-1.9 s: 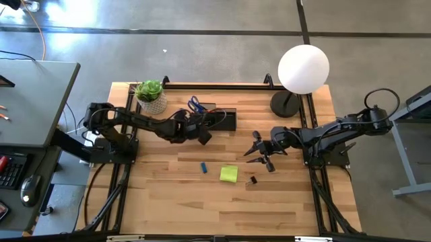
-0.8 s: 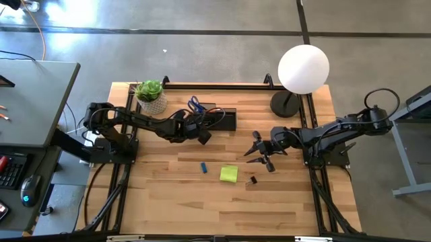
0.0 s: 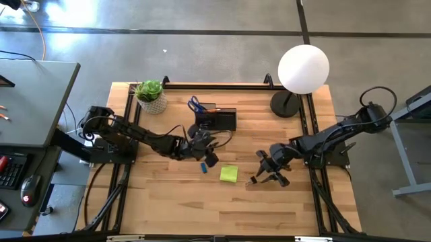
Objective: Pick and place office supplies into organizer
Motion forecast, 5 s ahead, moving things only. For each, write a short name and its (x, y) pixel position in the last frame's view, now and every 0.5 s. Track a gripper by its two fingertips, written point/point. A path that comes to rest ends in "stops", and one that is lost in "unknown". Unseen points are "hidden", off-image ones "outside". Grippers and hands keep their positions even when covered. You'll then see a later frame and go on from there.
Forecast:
black binder clip: (253, 180) (253, 180) (252, 180) (252, 180) (251, 179) (247, 166) (245, 160) (245, 161) (245, 161) (244, 158) (240, 154)
robot's left gripper: (216, 138)/(219, 141) (216, 148)/(218, 150) (216, 148)/(218, 151) (216, 148)/(218, 151) (217, 150)/(218, 152) (225, 166)/(225, 169) (229, 163)/(229, 170) (239, 160)/(238, 167) (240, 161)/(240, 165) (240, 164)/(240, 165) (235, 155)/(235, 155)
robot's right gripper: (261, 183)/(257, 177) (260, 183)/(254, 174) (258, 185)/(253, 176) (257, 183)/(253, 178) (253, 182)/(250, 176) (248, 164)/(245, 158) (249, 163)/(246, 158) (249, 164)/(246, 158) (250, 165)/(247, 160) (250, 165)/(247, 160) (248, 161)/(245, 154)

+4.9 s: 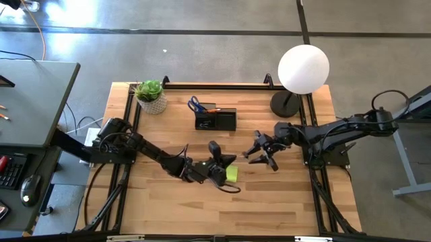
black binder clip: (242, 155) (228, 147) (220, 142) hidden hidden hidden hidden hidden (205, 124) stops
robot's left gripper: (237, 158)/(237, 158) (221, 140)/(221, 140) (214, 136)/(214, 136) (211, 130)/(211, 130) (207, 126)/(207, 126) (203, 123)/(203, 123) (203, 122)/(204, 125) (206, 125)/(208, 128) (207, 165)/(207, 167) (210, 168)/(207, 174) (206, 162)/(202, 168)
robot's right gripper: (249, 163)/(246, 156) (248, 158)/(246, 150) (248, 159)/(246, 150) (244, 152)/(242, 143) (242, 148)/(241, 138) (243, 148)/(242, 139) (242, 148)/(242, 138) (243, 148)/(242, 139) (244, 151)/(243, 141) (244, 152)/(243, 143) (241, 140)/(241, 131)

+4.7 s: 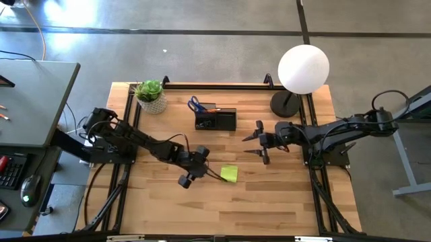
robot's left gripper: (208, 169)/(204, 176) (205, 161)/(200, 167) (206, 167)/(201, 171) (205, 167)/(204, 168) (210, 160)/(210, 160) (208, 157)/(208, 158) (214, 162)/(207, 168) stops
robot's right gripper: (244, 151)/(242, 142) (242, 138)/(242, 129) (245, 142)/(244, 133) stops

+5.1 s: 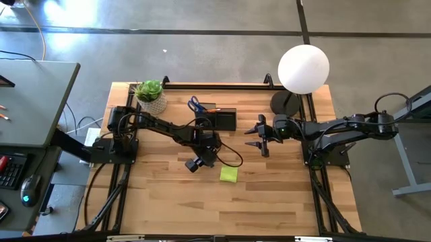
robot's left gripper: (213, 161)/(208, 166) (210, 163)/(209, 164) (210, 138)/(209, 139) (207, 125)/(206, 127) (205, 123)/(205, 125) (212, 137)/(212, 138) (214, 131)/(214, 132) (212, 129)/(212, 130) stops

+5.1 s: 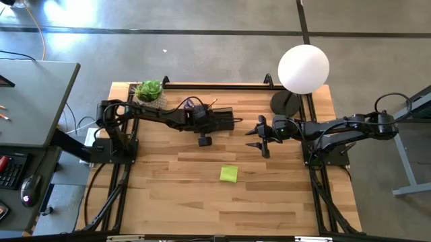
black desk organizer: (213, 118) (213, 118) (210, 119) (213, 126) stops
orange pencil: (209, 106) (209, 106) (205, 105) (210, 111) (210, 119) stops
robot's left gripper: (212, 126)/(212, 127) (211, 128)/(211, 129) (208, 128)/(208, 129) (211, 134)/(211, 135) (209, 133)/(209, 137) (207, 131)/(207, 136) (205, 138)/(205, 141) (197, 146)/(197, 146) (196, 140)/(196, 140) (196, 138)/(196, 138) (201, 143)/(201, 143)

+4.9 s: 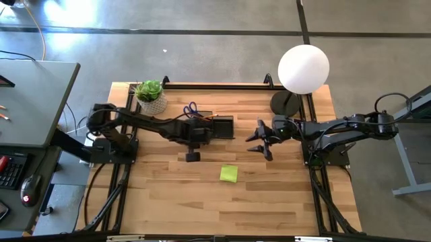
robot's left gripper: (198, 142)/(198, 143) (209, 149)/(209, 149) (215, 170)/(215, 170) (210, 170)/(210, 170) stops
robot's right gripper: (247, 150)/(246, 142) (243, 159)/(242, 151) (239, 169)/(237, 162) (230, 169)/(229, 164) (226, 168)/(226, 164) stops

